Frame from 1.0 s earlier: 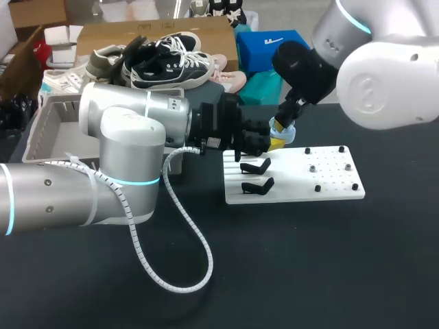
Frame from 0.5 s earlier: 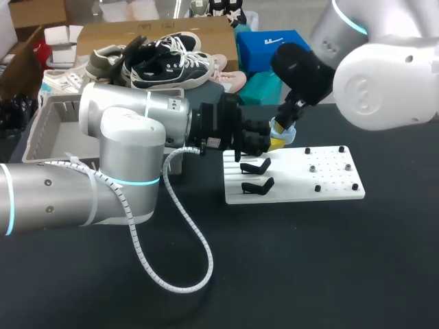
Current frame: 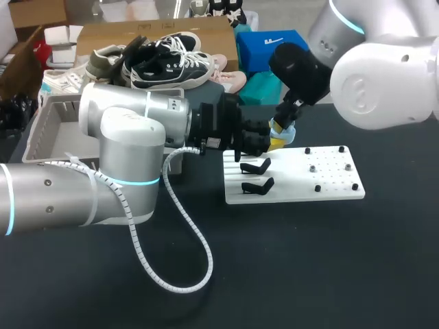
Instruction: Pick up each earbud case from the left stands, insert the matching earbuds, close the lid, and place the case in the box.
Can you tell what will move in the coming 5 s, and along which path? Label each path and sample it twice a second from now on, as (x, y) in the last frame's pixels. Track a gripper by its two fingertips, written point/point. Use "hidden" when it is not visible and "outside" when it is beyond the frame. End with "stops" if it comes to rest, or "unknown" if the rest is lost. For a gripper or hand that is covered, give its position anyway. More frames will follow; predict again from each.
light blue earbud case: (283, 132) (283, 132) (283, 132) (283, 132) (283, 132) (283, 132) (283, 132) (283, 132) (283, 133) (262, 124) (206, 114)
robot's left gripper: (282, 133)/(283, 142) (282, 133)/(283, 142) (282, 133)/(283, 142) (282, 133)/(283, 142) (282, 133)/(283, 142) (282, 133)/(283, 142) (282, 133)/(283, 142) (282, 134)/(283, 143) (282, 133)/(283, 143) (266, 125)/(267, 134) (203, 110)/(205, 120)
robot's right gripper: (278, 129)/(282, 126) (279, 129)/(284, 126) (277, 130)/(284, 125) (281, 123)/(288, 117) (288, 101)/(298, 95) (282, 102)/(292, 98) (284, 110)/(293, 106) (286, 113)/(295, 110) (286, 117)/(295, 114) (306, 121)/(317, 118) (306, 134)/(317, 131)

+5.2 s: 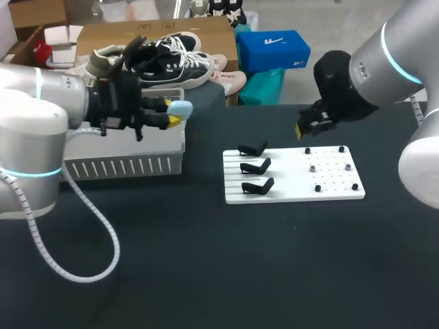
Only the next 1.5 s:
light blue earbud case: (180, 110) (149, 117) (148, 131) (149, 146)
robot's left gripper: (176, 110)/(179, 119) (142, 118)/(145, 126) (148, 120)/(151, 130) (156, 106)/(157, 130)
robot's right gripper: (300, 134)/(312, 132) (281, 144)/(293, 142) (273, 147)/(285, 146) (280, 137)/(292, 136)

